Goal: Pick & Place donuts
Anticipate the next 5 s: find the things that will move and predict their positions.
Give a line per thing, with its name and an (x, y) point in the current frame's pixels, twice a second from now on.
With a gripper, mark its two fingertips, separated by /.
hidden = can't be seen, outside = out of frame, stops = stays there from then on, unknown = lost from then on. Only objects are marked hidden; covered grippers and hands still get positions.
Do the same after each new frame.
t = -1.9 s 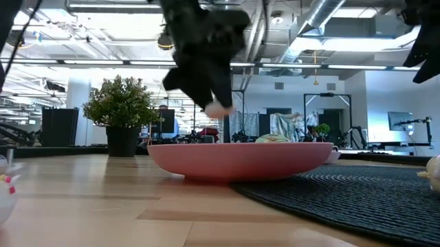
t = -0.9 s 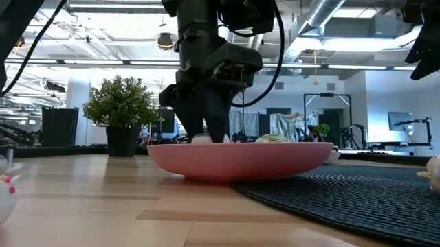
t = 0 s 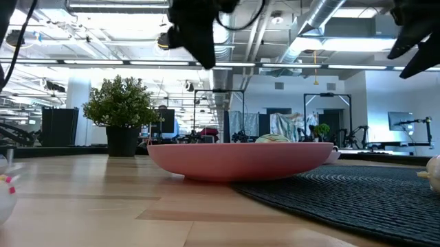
blue frosted donut: hidden hidden hidden hidden hidden hidden hidden hidden hidden (347, 97) (311, 118)
robot's left gripper: (211, 70)/(213, 68) (162, 49)/(162, 49) (102, 33)/(102, 33) (101, 20)/(101, 20) (110, 23)/(110, 23) (112, 23)/(112, 23) (112, 23)/(112, 23) (113, 24)/(113, 24) (113, 24)/(113, 24) (113, 24)/(113, 24) (119, 27)/(119, 27)
robot's right gripper: (391, 60)/(401, 77) outside/(325, 27) (326, 43)/(344, 61) outside outside outside outside outside outside (375, 101)/(386, 108) (313, 114)/(319, 114)

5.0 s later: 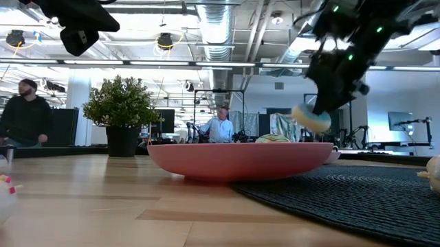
blue frosted donut: (311, 118) (308, 135) (304, 144) stops
robot's left gripper: (119, 27)/(119, 27) (119, 27)/(119, 27) (119, 27)/(119, 27) (119, 27)/(119, 27) (124, 38)/(123, 28) (121, 44)/(116, 17) (94, 77)/(108, 59) outside/(26, 103) outside outside/(5, 139) outside/(25, 140)
robot's right gripper: (313, 114)/(319, 114) (309, 136)/(312, 134) (310, 145)/(314, 141) (308, 126)/(315, 121) (342, 76)/(361, 90) outside outside outside outside outside outside

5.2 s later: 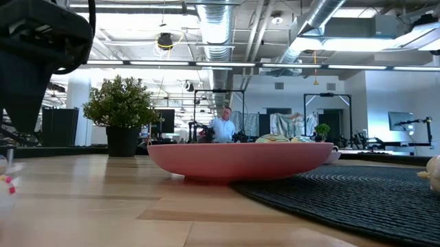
pale frosted donut: (1, 165) (1, 165) (1, 165) hidden hidden (3, 165) (48, 160) (122, 152) (197, 143) hidden hidden
robot's left gripper: outside/(21, 139) (16, 140)/(53, 136) (11, 141)/(48, 136) outside outside outside (72, 150)/(98, 147) (210, 135)/(236, 122) (190, 154)/(219, 145) (177, 146)/(221, 131) (151, 115)/(181, 102)

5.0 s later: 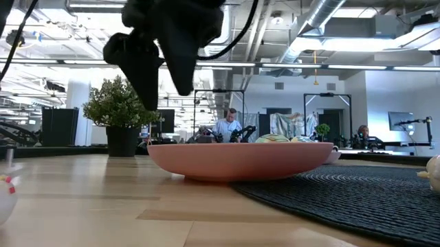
donut with yellow drizzle: (437, 174) (437, 174) (437, 174) (437, 174) (437, 174) (437, 174) (436, 174) (426, 117) (335, 78) (310, 106) (297, 133)
robot's left gripper: (151, 115)/(181, 102) (131, 102)/(131, 101) (140, 114)/(140, 114) (77, 96)/(77, 96) (69, 78)/(69, 78) (65, 79)/(65, 79) (65, 79)/(65, 79) (65, 79)/(65, 79) (94, 81)/(94, 81) (108, 86)/(108, 86) (111, 87)/(111, 87)
robot's right gripper: outside outside (398, 31)/(419, 61) (402, 64)/(433, 82) outside outside outside outside (336, 76)/(347, 79) (319, 109)/(326, 112) (294, 133)/(303, 139)

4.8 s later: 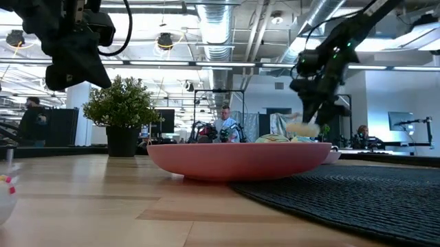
donut with yellow drizzle: (302, 129) (289, 139) stops
white donut with sprinkles: (3, 200) (3, 200) (3, 200) (3, 200) (3, 200) (3, 200) (3, 200) (3, 200) (3, 200) (2, 199) (20, 175)
donut with dark stripes: (272, 143) (264, 142) stops
robot's left gripper: (110, 87)/(110, 87) (113, 87)/(113, 87) (116, 87)/(116, 87) (118, 91)/(122, 81) (122, 71)/(112, 49) (131, 58)/(117, 32) (85, 75)/(68, 12) outside outside outside outside
robot's right gripper: (303, 124)/(311, 129) (286, 129)/(296, 136) (294, 107)/(303, 115) (316, 58)/(328, 67) (406, 61)/(430, 72) outside outside outside outside outside outside

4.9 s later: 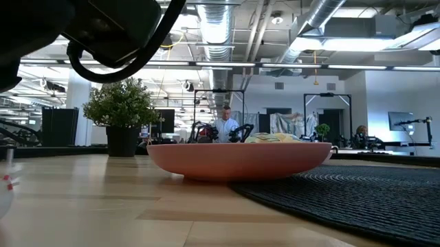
white donut with sprinkles: (1, 197) (93, 86) (236, 106) (235, 126) (233, 145) (232, 152) stops
robot's left gripper: outside (76, 132)/(108, 117) (230, 125)/(256, 115) (222, 154)/(252, 147) (250, 98)/(299, 62) (257, 45)/(264, 37) outside outside outside outside outside
robot's right gripper: outside outside outside outside outside outside outside (358, 60)/(358, 66) (299, 31)/(299, 32) outside outside

